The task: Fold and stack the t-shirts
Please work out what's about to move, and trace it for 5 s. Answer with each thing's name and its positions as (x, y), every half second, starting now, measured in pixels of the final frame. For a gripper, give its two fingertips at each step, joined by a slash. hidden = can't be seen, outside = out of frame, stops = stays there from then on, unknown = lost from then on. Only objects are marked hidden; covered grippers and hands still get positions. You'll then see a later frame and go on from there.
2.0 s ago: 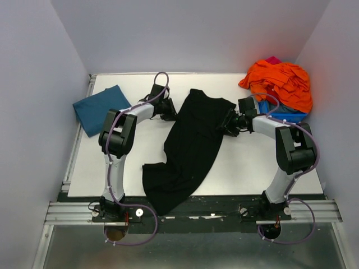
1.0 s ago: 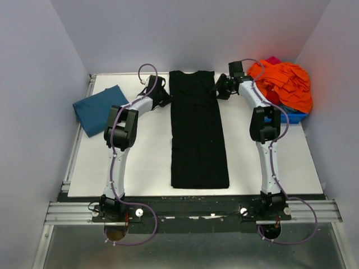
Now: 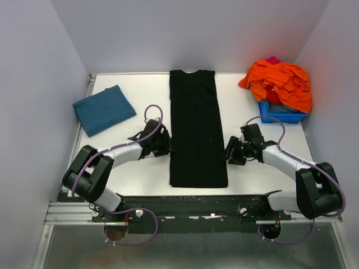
black floral t-shirt: (197, 131) (197, 131) (197, 131) (196, 131) (195, 117) (195, 109) (195, 106) stops
robot's left gripper: (167, 152)/(175, 149) (170, 172)/(176, 170) (170, 183)/(175, 182) (172, 184)/(172, 184) (173, 143)/(173, 143) (171, 115)/(171, 115) (173, 98)/(173, 98) (163, 113)/(172, 108) (167, 134)/(174, 131) (169, 135)/(173, 133) (172, 136)/(176, 134)
robot's right gripper: (220, 158)/(228, 162) (225, 178)/(231, 180) (227, 184)/(229, 185) (227, 184)/(227, 184) (224, 145)/(224, 145) (220, 113)/(220, 113) (220, 101)/(221, 101) (219, 117)/(227, 122) (220, 133)/(224, 135) (219, 136)/(220, 137) (222, 136)/(222, 136)

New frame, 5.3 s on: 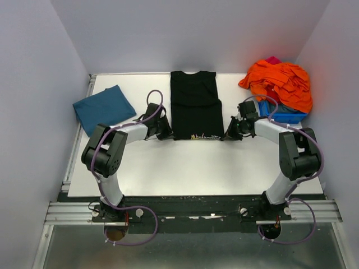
black floral t-shirt: (196, 106) (198, 113) (201, 121) (200, 117) (198, 112) stops
robot's left gripper: (176, 136)/(176, 136) (172, 141)/(172, 141) (177, 143)/(177, 143) (176, 99)/(176, 99) (171, 90)/(179, 83) (170, 98)/(176, 93) (174, 91)/(177, 89) (176, 90)/(176, 90) (182, 87)/(182, 87) (177, 90)/(184, 87) (176, 94)/(182, 91)
robot's right gripper: (223, 139)/(223, 139) (227, 142)/(227, 142) (234, 144)/(234, 144) (231, 103)/(231, 103) (223, 91)/(234, 98) (221, 96)/(228, 100) (217, 93)/(221, 96) (218, 98)/(218, 98) (226, 98)/(226, 98) (222, 101)/(230, 106) (221, 103)/(226, 107)

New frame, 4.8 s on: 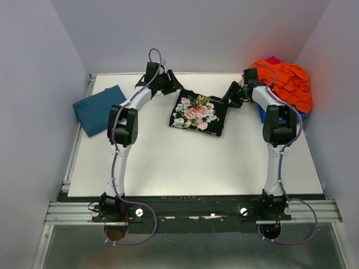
black floral t-shirt: (199, 113) (198, 113) (193, 114) (193, 114) (193, 114) (192, 112) (192, 114) (185, 110) (166, 103) (129, 108) (115, 110)
robot's left gripper: (176, 90)/(182, 87) (176, 99)/(181, 96) (169, 101)/(175, 97) (168, 96)/(174, 93) (169, 97)/(173, 95) (172, 94)/(172, 94) (170, 93)/(170, 93) (164, 95)/(164, 95) (145, 93)/(145, 93) (99, 99)/(99, 99) (76, 108)/(76, 108)
robot's right gripper: (221, 102)/(227, 106) (218, 104)/(221, 106) (205, 99)/(215, 104) (215, 102)/(223, 107) (212, 100)/(217, 103) (212, 102)/(212, 102) (212, 98)/(212, 98) (211, 95)/(211, 95) (194, 89)/(194, 89) (158, 85)/(158, 85) (134, 88)/(134, 88)

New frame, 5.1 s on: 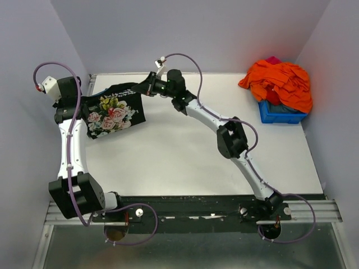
black floral t-shirt: (114, 110) (122, 114) (157, 123) (173, 140) (176, 138) (176, 138) (176, 138) (176, 138) (176, 138) (177, 137) (184, 135)
folded blue t-shirt: (104, 110) (104, 110) (104, 110) (104, 110) (104, 110) (104, 110) (105, 114) (111, 121) (119, 126) (121, 127) (122, 127)
robot's left gripper: (74, 107)/(74, 107) (83, 106)/(83, 106) (120, 118)/(120, 118) (145, 122)/(145, 122) (131, 106)/(142, 100) (128, 107)/(135, 104) (130, 118)/(130, 118) (135, 141)/(135, 141) (143, 137)/(143, 137) (147, 136)/(147, 136) (148, 127)/(153, 125)
robot's right gripper: (133, 89)/(133, 89) (145, 95)/(145, 95) (184, 112)/(184, 112) (199, 118)/(199, 118) (202, 111)/(210, 114) (205, 108)/(211, 111) (205, 110)/(210, 112) (204, 110)/(210, 113) (197, 118)/(206, 122) (198, 123)/(198, 123) (210, 119)/(213, 121)

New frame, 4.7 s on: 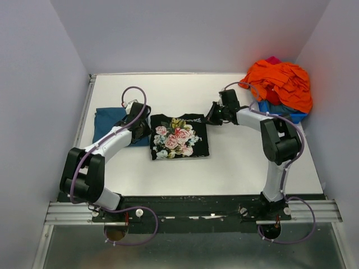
black floral t-shirt: (179, 137) (187, 133) (187, 132) (187, 132) (186, 131) (184, 128) (183, 126) (170, 121) (147, 119) (128, 120) (105, 136)
robot's left gripper: (147, 133)/(148, 132) (155, 121)/(163, 117) (161, 120)/(167, 117) (161, 119)/(166, 116) (158, 115)/(165, 110) (167, 112)/(167, 112) (166, 113)/(166, 113) (145, 106)/(145, 106) (105, 107)/(105, 107) (90, 100)/(90, 100) (63, 116)/(63, 116)
robot's right gripper: (203, 122)/(203, 122) (208, 118)/(217, 123) (207, 117)/(213, 121) (206, 117)/(212, 119) (206, 117)/(211, 119) (204, 118)/(204, 118) (208, 113)/(208, 113) (196, 105)/(196, 105) (167, 105)/(167, 105) (154, 108)/(154, 108) (128, 123)/(128, 123)

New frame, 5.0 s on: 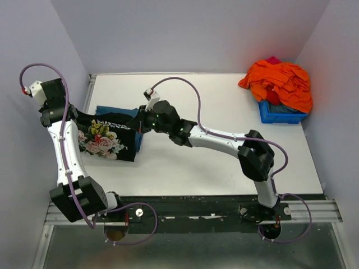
black floral t-shirt: (105, 136) (106, 131) (111, 128) (114, 127) stops
robot's left gripper: (63, 116)/(63, 116) (66, 113)/(66, 113) (75, 107)/(75, 107) (87, 106)/(96, 99) (75, 92)/(75, 92) (97, 131)/(97, 131) (86, 112)/(86, 112) (101, 115)/(101, 115) (98, 110)/(98, 110) (126, 108)/(132, 104) (165, 131)/(180, 130)
robot's right gripper: (128, 123)/(128, 123) (129, 116)/(129, 116) (134, 113)/(134, 113) (142, 110)/(152, 112) (128, 122)/(128, 122) (133, 145)/(133, 145) (131, 133)/(131, 133) (133, 120)/(133, 120) (142, 121)/(142, 121) (179, 113)/(180, 113) (207, 130)/(224, 129)

